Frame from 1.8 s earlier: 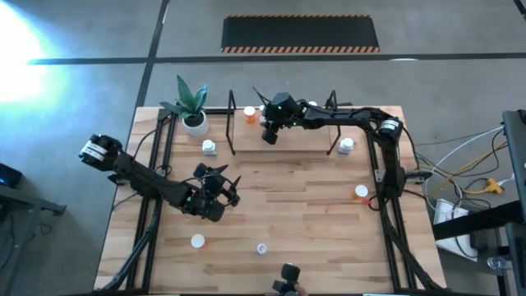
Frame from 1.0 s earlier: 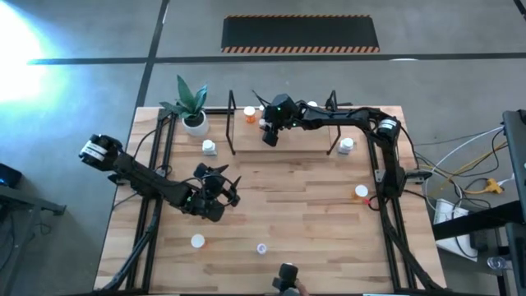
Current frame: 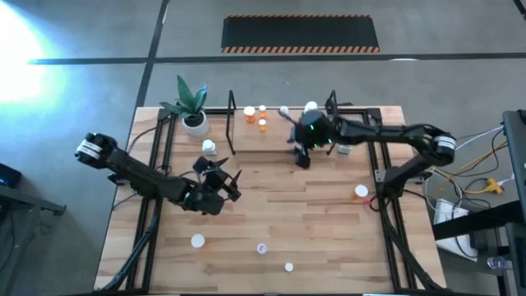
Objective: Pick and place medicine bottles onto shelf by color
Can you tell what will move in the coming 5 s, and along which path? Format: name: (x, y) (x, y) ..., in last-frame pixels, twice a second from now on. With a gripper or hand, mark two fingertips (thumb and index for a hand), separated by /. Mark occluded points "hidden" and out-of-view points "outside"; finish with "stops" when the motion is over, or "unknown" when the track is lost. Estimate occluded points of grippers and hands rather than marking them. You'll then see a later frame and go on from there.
large white medicine bottle: (209, 148) (210, 150) (211, 151) (214, 152) (218, 152) (222, 154) (228, 157) (231, 162) (249, 169) (283, 177) (301, 179)
robot's left gripper: (229, 157)/(240, 168) (207, 154)/(216, 165) (200, 144)/(208, 155) (207, 144)/(211, 157) (212, 150)/(215, 163) (218, 150)/(222, 163) (227, 152)/(232, 163) (232, 156)/(236, 164) (245, 165)/(248, 171) (292, 172)/(294, 179) (303, 173)/(305, 182)
robot's right gripper: (286, 151)/(287, 143) (293, 180)/(292, 171) (297, 182)/(297, 174) (297, 182)/(297, 175) (298, 182)/(297, 175) (298, 183)/(297, 175) (298, 182)/(297, 175) (296, 181)/(296, 174) (307, 181)/(307, 175) (318, 183)/(318, 178) (317, 182)/(318, 177)

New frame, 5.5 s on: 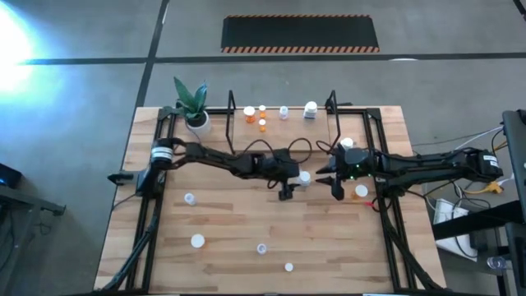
large white medicine bottle: (303, 178) (302, 179) (303, 162) (304, 145) (306, 130) (309, 120) stops
robot's left gripper: (297, 168)/(299, 182) (275, 157)/(281, 171) (271, 158)/(277, 172) (271, 157)/(277, 172) (271, 157)/(277, 172) (271, 158)/(277, 172) (271, 158)/(277, 172) (272, 158)/(278, 173) (271, 158)/(278, 172) (270, 166)/(276, 182) (260, 189)/(268, 204)
robot's right gripper: (315, 180)/(315, 174) (307, 181)/(307, 168) (302, 181)/(302, 171) (303, 159)/(304, 152) (304, 130)/(305, 123) (310, 123)/(311, 116) (308, 126)/(309, 118) (310, 124)/(312, 112) (304, 134)/(305, 124) (295, 191)/(294, 182) (285, 232)/(282, 222)

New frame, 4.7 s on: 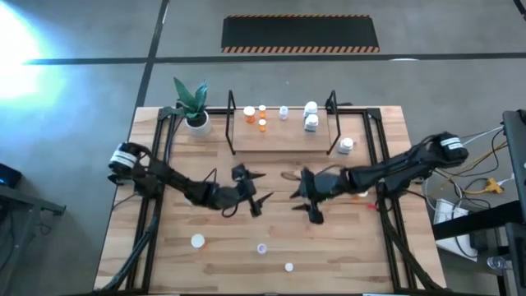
small white bottle with purple label: (261, 248) (261, 248) (261, 249) (265, 242) (281, 197) (290, 149) (281, 130) (284, 123) (284, 123) (284, 122) (284, 128)
robot's left gripper: (266, 175)/(273, 191) (252, 193)/(261, 207) (246, 196)/(255, 208) stops
robot's right gripper: (292, 208)/(290, 199) (279, 242)/(276, 232) (266, 255)/(261, 238) (260, 260)/(256, 250) (272, 224)/(271, 216) (286, 148)/(289, 142) (277, 129)/(280, 124) (280, 122)/(284, 118) (280, 122)/(284, 117) (278, 121)/(285, 111) (294, 135)/(297, 124)

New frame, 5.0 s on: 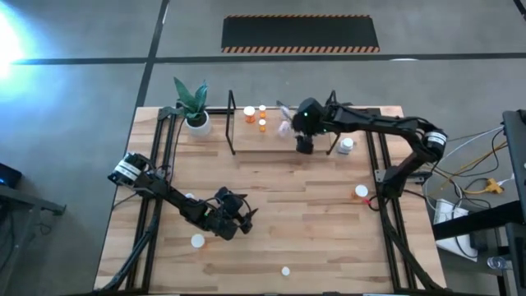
small white bottle with purple label: (284, 128) hidden hidden hidden hidden hidden hidden hidden (288, 155) (281, 181) (276, 197)
operator's hand: outside outside outside (313, 289)/(331, 290) (319, 291)/(333, 289) (325, 294)/(336, 288) (328, 294)/(337, 287) (324, 294)/(333, 284) outside outside outside
robot's left gripper: (248, 196)/(258, 209) (253, 183)/(264, 195) (253, 181)/(264, 193) (254, 182)/(264, 194) (254, 182)/(264, 194) (253, 182)/(264, 194) (254, 182)/(264, 194) (254, 182)/(264, 194) (252, 182)/(262, 194) (250, 184)/(260, 197) (250, 186)/(260, 200)
robot's right gripper: (295, 136)/(297, 125) (297, 138)/(294, 127) (294, 138)/(288, 129) (295, 138)/(289, 131) (291, 143)/(288, 138) (288, 137)/(287, 132) (302, 131)/(300, 121) (300, 133)/(299, 125) (294, 153)/(293, 148) (283, 194)/(282, 188) (280, 202)/(276, 189)

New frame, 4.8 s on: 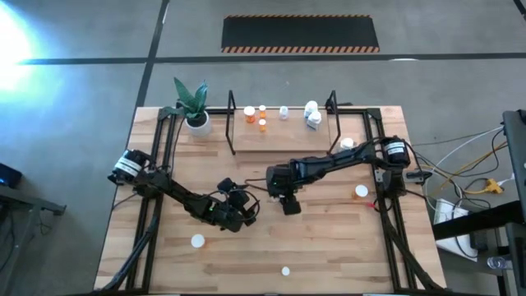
small white bottle with purple label: (277, 197) (275, 197) (275, 197) (274, 199) (275, 197) (273, 197) (278, 192) (286, 182) (282, 177) hidden hidden
robot's left gripper: (250, 186)/(260, 200) (252, 186)/(260, 200) (262, 187)/(268, 202) (262, 187)/(268, 202) (264, 186)/(271, 200) (270, 187)/(277, 201) (270, 187)/(277, 202) (271, 188)/(277, 200) (268, 188)/(274, 200) (253, 188)/(259, 200) (250, 189)/(256, 201)
robot's right gripper: (280, 200)/(278, 192) (284, 201)/(281, 189) (281, 202)/(279, 193) (279, 200)/(278, 195) (281, 197)/(280, 193) (277, 198)/(277, 194) (277, 202)/(276, 199) (284, 200)/(284, 197) (289, 183)/(286, 174) (284, 181)/(277, 174) (285, 186)/(282, 180)

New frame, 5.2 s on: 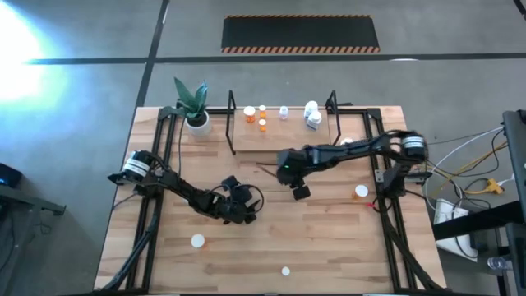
small white bottle with purple label: hidden (285, 146) (284, 130) (285, 130) (286, 129) (286, 129) (285, 128) hidden (284, 124) stops
robot's right gripper: (285, 183)/(283, 177) (278, 145)/(280, 139) (278, 127)/(282, 123) (279, 129)/(285, 123) (286, 131)/(293, 122) (286, 138)/(288, 134) (281, 136)/(281, 136) (276, 127)/(276, 126) (285, 151)/(285, 151) (304, 187)/(304, 186) (318, 215)/(318, 215)

